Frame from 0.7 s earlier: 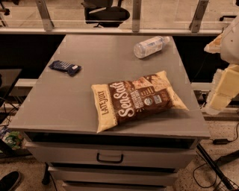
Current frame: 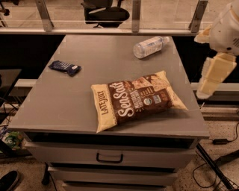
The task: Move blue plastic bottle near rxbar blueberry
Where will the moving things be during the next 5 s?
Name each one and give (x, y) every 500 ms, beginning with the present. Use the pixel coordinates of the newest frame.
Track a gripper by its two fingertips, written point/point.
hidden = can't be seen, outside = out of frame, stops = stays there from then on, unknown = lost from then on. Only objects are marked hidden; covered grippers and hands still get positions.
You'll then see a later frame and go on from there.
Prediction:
clear plastic bottle with blue label: (151, 47) (151, 47) (151, 47) (151, 47) (151, 47) (151, 47) (151, 47) (151, 47) (149, 47) (145, 45) (132, 44)
robot gripper with yellow fingers: (202, 96)/(195, 40) (189, 82)/(182, 31) (179, 72)/(171, 26) (171, 64)/(161, 22) (165, 60)/(152, 23) (162, 60)/(147, 25) (158, 61)/(140, 29) (153, 60)/(136, 37) (147, 57)/(136, 42) (141, 54)/(133, 43) (129, 52)/(120, 41)

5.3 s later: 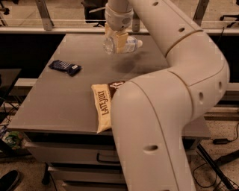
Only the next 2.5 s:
clear plastic bottle with blue label: (122, 45) (109, 57) (100, 68) (91, 68) (83, 65) (83, 69)
robot gripper with yellow fingers: (119, 52)/(109, 41) (106, 65)/(95, 52) (94, 79)/(83, 64) (85, 80)/(74, 65) (77, 77)/(66, 63) (84, 81)/(60, 54)

